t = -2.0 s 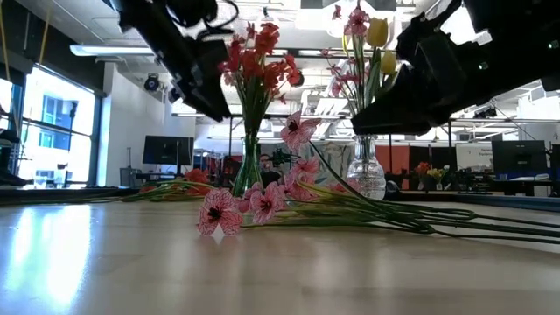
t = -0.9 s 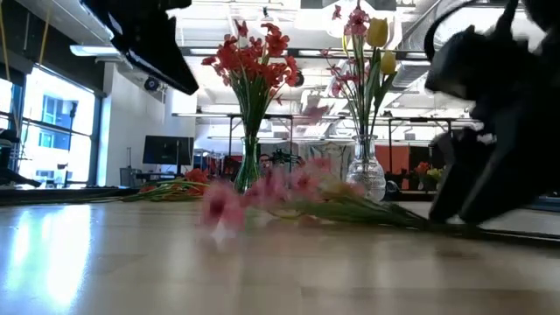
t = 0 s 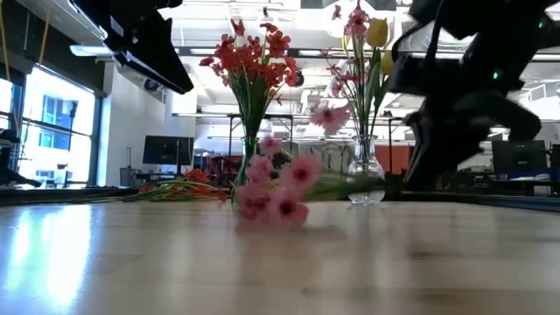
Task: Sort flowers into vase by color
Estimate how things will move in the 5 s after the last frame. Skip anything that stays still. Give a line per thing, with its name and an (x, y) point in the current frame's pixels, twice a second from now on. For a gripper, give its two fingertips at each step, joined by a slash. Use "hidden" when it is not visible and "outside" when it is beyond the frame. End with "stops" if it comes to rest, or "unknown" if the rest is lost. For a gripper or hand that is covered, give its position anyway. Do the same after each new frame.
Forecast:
pink flower bunch: (322, 179) (359, 39) (360, 12) (329, 33) (304, 44) (287, 34) (285, 26) (315, 20) (365, 25) (370, 30) (369, 37)
robot's left gripper: (187, 91)/(192, 89) (191, 121)/(192, 118) (299, 19)/(299, 12) outside (337, 18)/(337, 18) (301, 27)/(301, 27) (304, 39)/(304, 39) (280, 83)/(281, 84) (252, 118)/(255, 122) (253, 117)/(256, 121) (266, 105)/(269, 107)
robot's right gripper: (408, 190)/(408, 190) (382, 69)/(381, 69) outside outside outside outside/(329, 10) outside outside (379, 42)/(379, 42) (368, 48)/(368, 48) (358, 90)/(358, 90)

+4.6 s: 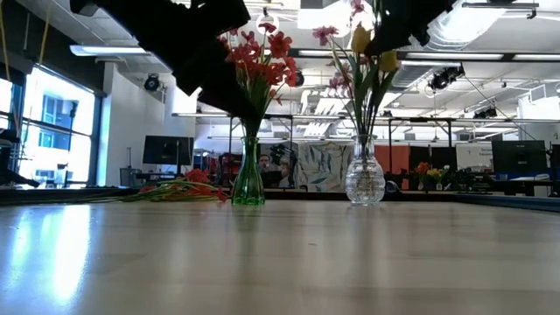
pink flower bunch: (371, 31) (368, 39) (365, 47) (365, 53) (366, 56) (367, 60) (367, 61) (361, 79) (345, 89) stops
yellow tulip: (374, 94) (383, 93) (391, 92) (397, 92) (402, 92) (406, 92) (413, 57) (396, 61) (401, 72) (407, 46) (403, 31)
clear glass vase: (365, 175) (370, 175) (376, 175) (378, 175) (379, 175) (380, 175) (380, 175) (376, 175) (356, 175) stops
robot's left gripper: (256, 115)/(258, 119) (267, 103)/(270, 105) (267, 101)/(269, 102) (267, 100)/(269, 102) (268, 99)/(270, 101) (268, 100)/(270, 102) (268, 100)/(270, 102) (268, 100)/(270, 102) (268, 100)/(270, 101) (335, 7)/(340, 3) outside
robot's right gripper: (365, 55)/(365, 55) (358, 97)/(358, 97) (365, 77)/(372, 81) (381, 58)/(386, 63) (381, 54)/(385, 61) (407, 75)/(410, 84) (412, 3)/(412, 19) (405, 19)/(403, 33) (423, 28)/(417, 59) outside/(410, 8) outside

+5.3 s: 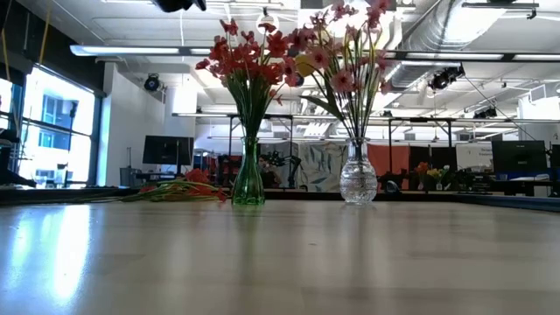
yellow tulip: (390, 31) (382, 26) (367, 26) (335, 44) (333, 45) (306, 31) (287, 37) (297, 42) (297, 42) (314, 50) (336, 60)
robot's left gripper: outside outside outside outside outside outside (327, 1)/(327, 1) outside outside (318, 62)/(321, 59) (316, 66)/(320, 63)
robot's right gripper: outside outside outside outside outside outside outside/(433, 9) outside outside (369, 2)/(369, 2) (368, 20)/(368, 20)

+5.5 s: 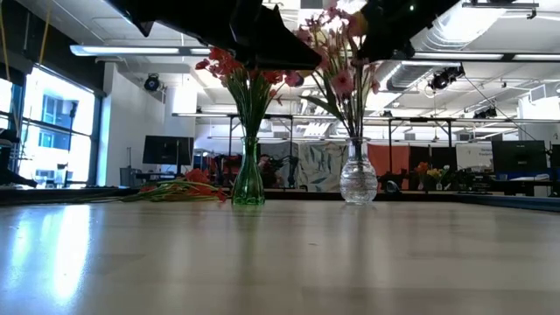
red flower bunch: (168, 191) (168, 191) (168, 191) (168, 191) (168, 191) (168, 191) (164, 188) (146, 153) (138, 35) (199, 24) (251, 13)
yellow tulip: (357, 70) (356, 92) (368, 93) stops
robot's left gripper: (316, 66)/(320, 63) (317, 65)/(320, 61) (315, 66)/(318, 62) (220, 19)/(215, 10) (120, 114)/(125, 116) (112, 175)/(121, 183) (99, 198)/(100, 199) (74, 150)/(74, 150) (137, 24)/(137, 24) outside outside
robot's right gripper: (352, 64)/(352, 64) (350, 87)/(356, 90) (381, 23)/(385, 40) outside (412, 58)/(396, 84) (409, 81)/(395, 102) (408, 82)/(394, 102) (407, 81)/(394, 102) (408, 82)/(394, 102) (402, 49)/(386, 74) (265, 22)/(273, 40)

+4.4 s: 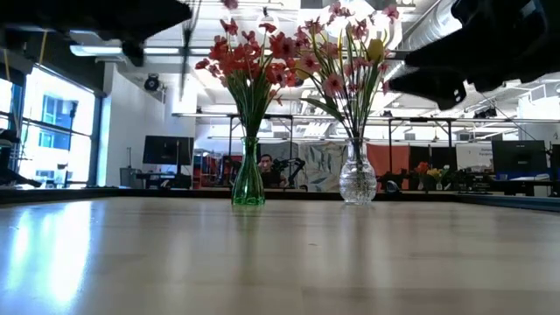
red flower bunch: (189, 26) (241, 15) (255, 14) (250, 16) (249, 16) (245, 20) (243, 22) (242, 20) (236, 36) (214, 32) (224, 38)
robot's left gripper: (191, 11)/(191, 11) outside outside outside outside outside (241, 37)/(236, 30) (257, 2)/outside (248, 45)/(248, 45) (228, 56)/(228, 56) (235, 69)/(235, 69)
robot's right gripper: (405, 63)/(390, 86) (287, 31)/(289, 49) (260, 10)/(265, 18) (254, 35)/(255, 36) (243, 12)/(248, 22) (252, 65)/(252, 66) (246, 53)/(246, 53) (246, 56)/(246, 56) (259, 107)/(261, 109) (280, 207)/(288, 201) (362, 129)/(368, 123)

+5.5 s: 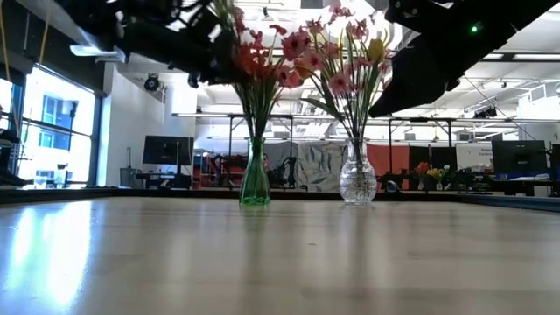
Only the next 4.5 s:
red flower bunch: (235, 44) (250, 60) (255, 68) (245, 69) (235, 68) (229, 68) (227, 68) (229, 68) (231, 73) (240, 76)
green glass vase: (255, 177) (255, 177) (252, 176) (239, 176) (236, 176) (236, 176) (237, 176) (238, 176) (243, 176) (246, 176)
robot's left gripper: (252, 79)/(252, 79) (261, 111)/(261, 111) (255, 132)/(258, 131) (239, 121)/(242, 120) (232, 116)/(232, 110) (201, 91)/(197, 82) (211, 107)/(213, 103) (237, 93)/(242, 88) (245, 105)/(246, 105) (246, 111)/(246, 111)

